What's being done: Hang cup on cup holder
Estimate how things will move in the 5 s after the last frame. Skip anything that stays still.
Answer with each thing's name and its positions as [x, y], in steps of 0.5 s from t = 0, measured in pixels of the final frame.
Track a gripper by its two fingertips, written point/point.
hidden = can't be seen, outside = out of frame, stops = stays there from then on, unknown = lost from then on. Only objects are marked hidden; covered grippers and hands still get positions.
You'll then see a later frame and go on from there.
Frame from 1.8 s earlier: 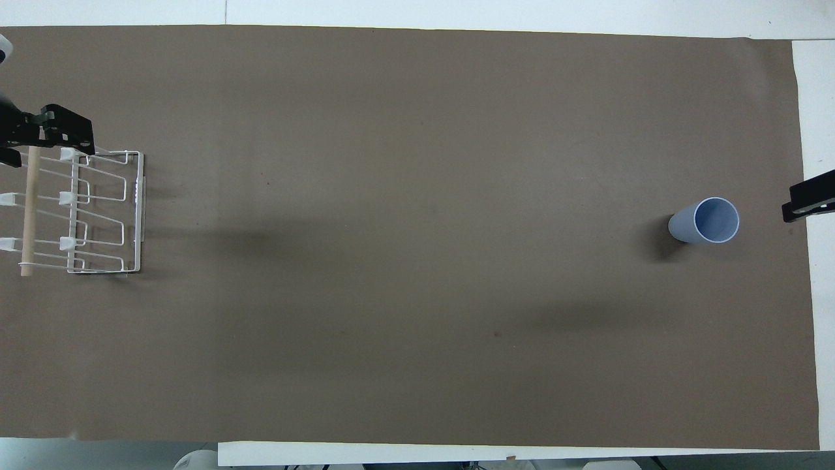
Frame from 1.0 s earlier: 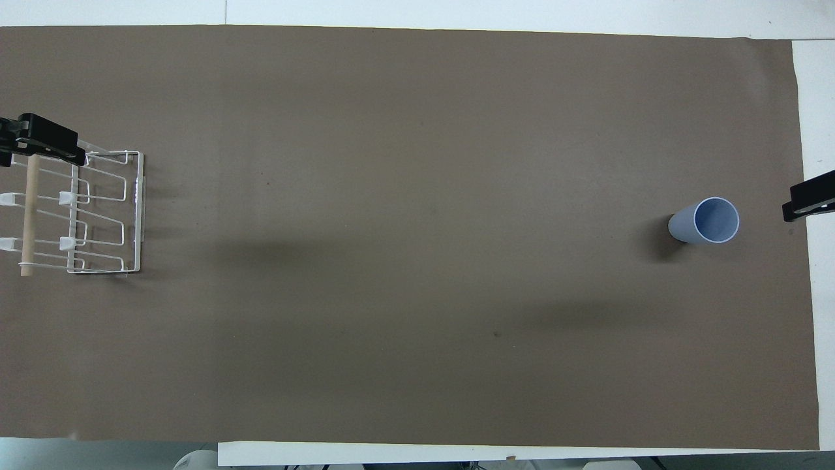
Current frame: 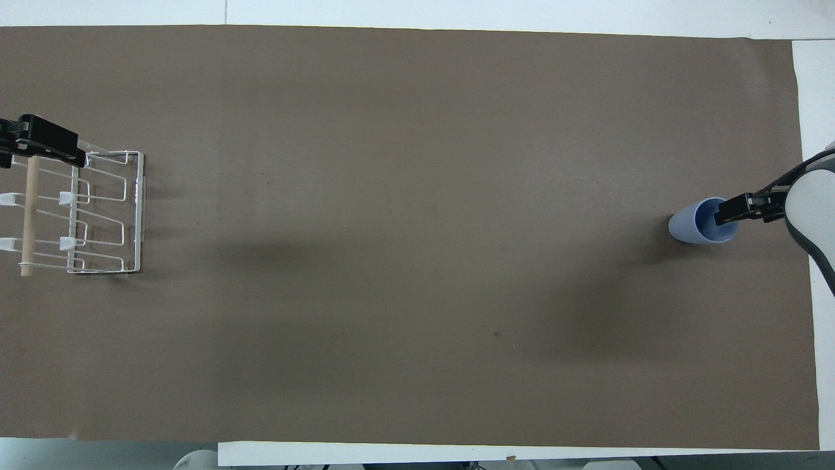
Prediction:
blue plastic cup: [705, 221] [705, 221] [704, 221] [699, 230] [661, 215] [530, 194] [461, 198] [400, 202] [390, 205] stops
robot's left gripper: [76, 158]/[7, 159] [76, 158]/[7, 159] [76, 158]/[7, 159] [76, 158]/[7, 159] [76, 158]/[7, 160] [82, 183]/[13, 187] [218, 177]/[171, 218] [272, 142]/[262, 207] [338, 156]/[343, 220] [378, 168]/[382, 228] [389, 179]/[392, 227]
robot's right gripper: [764, 216]/[719, 218] [746, 221]/[710, 225] [731, 227]/[707, 230] [721, 227]/[718, 228] [677, 212]/[675, 213] [549, 199]/[548, 198] [445, 201]/[443, 200] [419, 214]/[417, 213] [411, 219]/[410, 217] stops

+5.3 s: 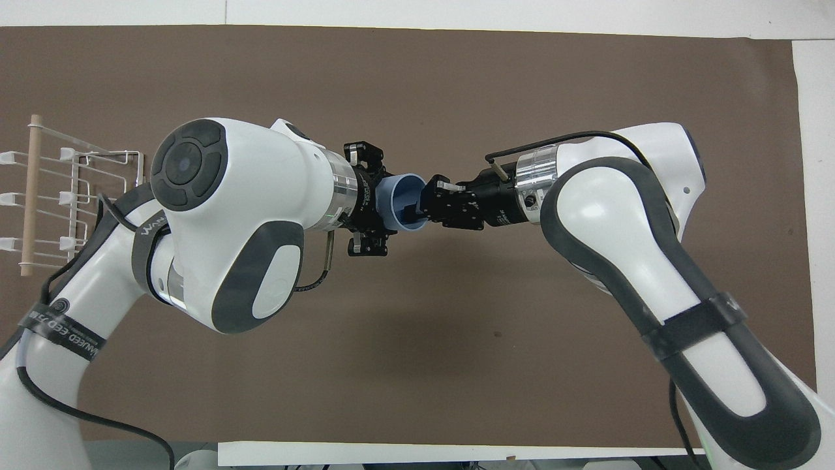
blue plastic cup: [388, 202] [324, 173] [222, 153] [127, 137] [88, 129] [43, 116] [32, 119] [42, 131] [60, 147] [90, 164] [93, 166]
robot's left gripper: [388, 178]/[391, 226] [323, 151]/[323, 199] [212, 125]/[203, 172] [133, 121]/[113, 165] [94, 113]/[80, 157] [36, 92]/[21, 139] [26, 98]/[12, 144] [37, 109]/[24, 153] [47, 119]/[33, 167] [49, 112]/[35, 166] outside
robot's right gripper: [409, 216]/[408, 214] [427, 217]/[401, 199] [571, 195]/[529, 184] [745, 196]/[686, 190] outside/[769, 207] outside/[768, 212] stops

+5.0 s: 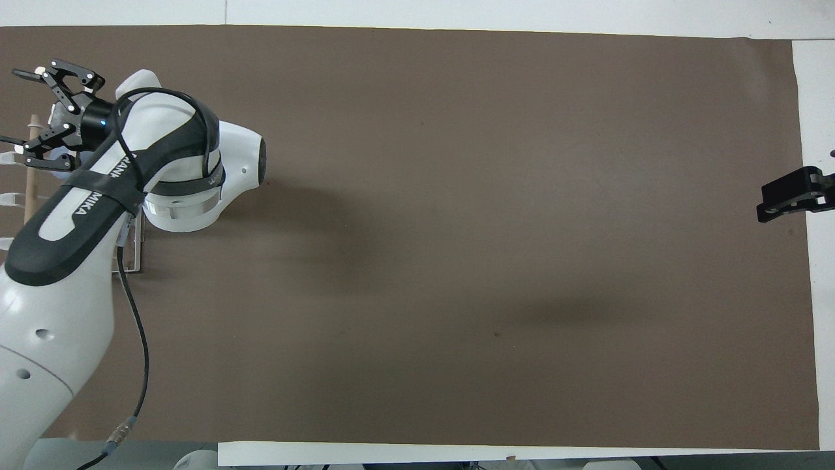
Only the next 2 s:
robot's left gripper: [8, 74]/outside outside outside [38, 139]/outside [114, 189]/[46, 192]

